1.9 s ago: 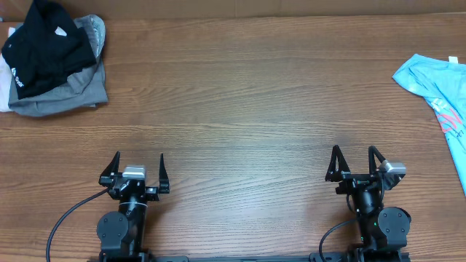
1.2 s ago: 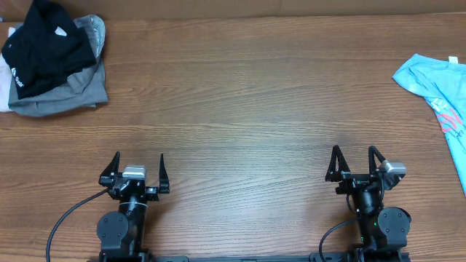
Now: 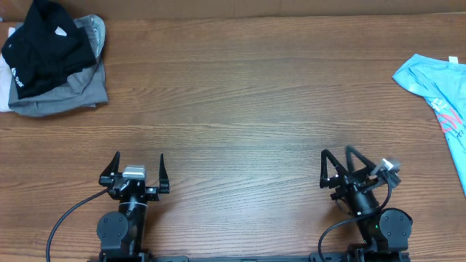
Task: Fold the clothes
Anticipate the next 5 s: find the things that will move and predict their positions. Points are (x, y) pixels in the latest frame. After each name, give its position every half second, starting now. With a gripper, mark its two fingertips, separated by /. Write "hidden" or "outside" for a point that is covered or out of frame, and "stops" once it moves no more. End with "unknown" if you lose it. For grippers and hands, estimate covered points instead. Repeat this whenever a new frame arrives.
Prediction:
light blue T-shirt: (449, 106) (449, 106) (449, 106) (449, 106) (449, 106) (449, 106) (449, 106) (449, 106) (449, 107) (393, 102) (310, 93)
robot's right gripper: (324, 151)/(347, 147) (346, 141)/(374, 132) (384, 65)/(427, 78) (403, 71)/(440, 82) (417, 75)/(444, 83) (410, 75)/(434, 82) (417, 78)/(432, 82) (423, 82)/(426, 83) (425, 77)/(425, 77) (336, 19)/(336, 19) (218, 53)/(218, 53)

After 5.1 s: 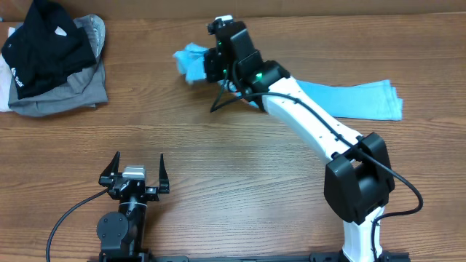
light blue T-shirt: (293, 91) (275, 93) (261, 95) stops
robot's left gripper: (120, 154)/(160, 155) (120, 154)/(160, 155) (120, 154)/(160, 155) (117, 155)/(158, 155) (112, 147)/(155, 148) (117, 135)/(163, 143) (151, 84)/(186, 100) (164, 91)/(192, 91) (156, 119)/(185, 113) (166, 118)/(190, 113) (164, 113)/(189, 107)
robot's right gripper: (206, 58)/(212, 56) (232, 61)/(266, 60) (329, 60)/(360, 75) (353, 69)/(377, 93) stops

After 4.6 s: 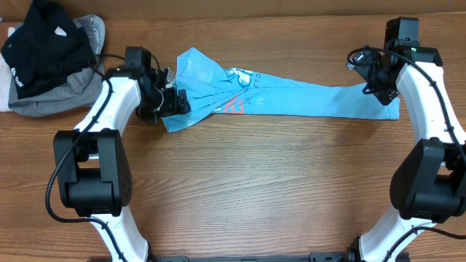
light blue T-shirt: (261, 95) (261, 95) (261, 95) (261, 95) (261, 95) (257, 95) (228, 96) (153, 88) (141, 97) (163, 78) (193, 74)
robot's left gripper: (164, 114)/(189, 109) (166, 115)/(191, 110) (172, 117)/(190, 113) (168, 112)/(187, 108) (178, 109)/(178, 109) (171, 94)/(171, 94) (153, 57)/(154, 57) outside outside outside outside
robot's right gripper: (352, 68)/(376, 93) (352, 68)/(376, 93) (352, 68)/(376, 92) (352, 68)/(376, 92) (352, 68)/(376, 92) (352, 68)/(376, 92) (352, 68)/(376, 92) (342, 66)/(366, 90) (290, 52)/(301, 57) (183, 117)/(189, 88) (184, 96)/(185, 94)

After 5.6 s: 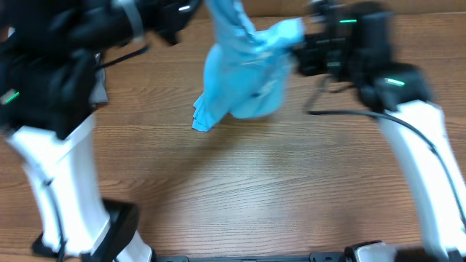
light blue T-shirt: (242, 65) (294, 90) (270, 124) (257, 137) (261, 138) stops
robot's left gripper: outside outside (107, 30)/(126, 18) (161, 63)/(182, 54) (202, 108)/(226, 107) (208, 145)/(231, 147) (199, 161)/(221, 163) (196, 172)/(218, 173) (200, 172)/(215, 173) (200, 172)/(215, 173) (207, 171)/(208, 172)
robot's right gripper: (297, 43)/(297, 43) (328, 56)/(328, 56) (211, 110)/(248, 103) (351, 79)/(387, 102) (360, 103)/(392, 125) (351, 132)/(374, 147) (348, 129)/(369, 144) (345, 135)/(362, 147) (347, 137)/(363, 148) (350, 142)/(358, 147) (356, 145)/(356, 146)

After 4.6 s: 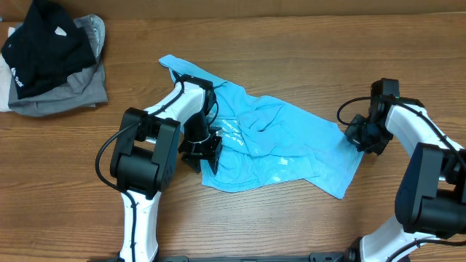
light blue T-shirt: (261, 138) (263, 136) (276, 124) (285, 113) (284, 108) (280, 108) stops
robot's left gripper: (200, 172)/(215, 173) (207, 169)/(207, 169) (196, 139)/(196, 139) (188, 127)/(188, 127) (146, 105)/(174, 98) (199, 123)/(227, 124) (230, 152)/(252, 161) (242, 158)/(263, 175) (234, 158)/(250, 169) (232, 166)/(232, 166) (195, 130)/(196, 130)
robot's right gripper: (353, 143)/(357, 146) (357, 143)/(358, 143) (374, 107)/(374, 107) (392, 86)/(392, 86) (423, 59)/(454, 84) (408, 69)/(438, 94) (402, 76)/(430, 102) (402, 76)/(430, 102) (402, 78)/(430, 104) (401, 79)/(429, 105) (392, 98)/(419, 124)

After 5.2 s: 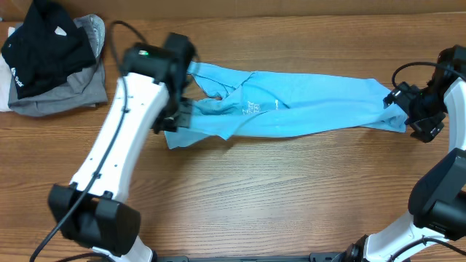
light blue T-shirt: (280, 104) (275, 112) (273, 115) (268, 117) (267, 118) (267, 116) (267, 118) (271, 121) (275, 124) stops
robot's left gripper: (167, 129)/(167, 129) (141, 129)/(141, 129) (151, 134)/(151, 134) (151, 132)/(155, 131) (149, 132)/(157, 131) (163, 141)/(183, 139) (189, 127)/(206, 127) (207, 98)/(223, 99) (214, 99)/(228, 100) (215, 123)/(226, 124) (209, 124)/(224, 126)
robot's right gripper: (385, 109)/(412, 134) (373, 100)/(398, 125) (363, 100)/(385, 117) (356, 111)/(372, 121) (362, 120)/(362, 120) (385, 96)/(385, 96) (421, 93)/(421, 93) (396, 163)/(396, 163) (398, 106)/(419, 138) (375, 111)/(377, 113) (382, 114)/(383, 115)

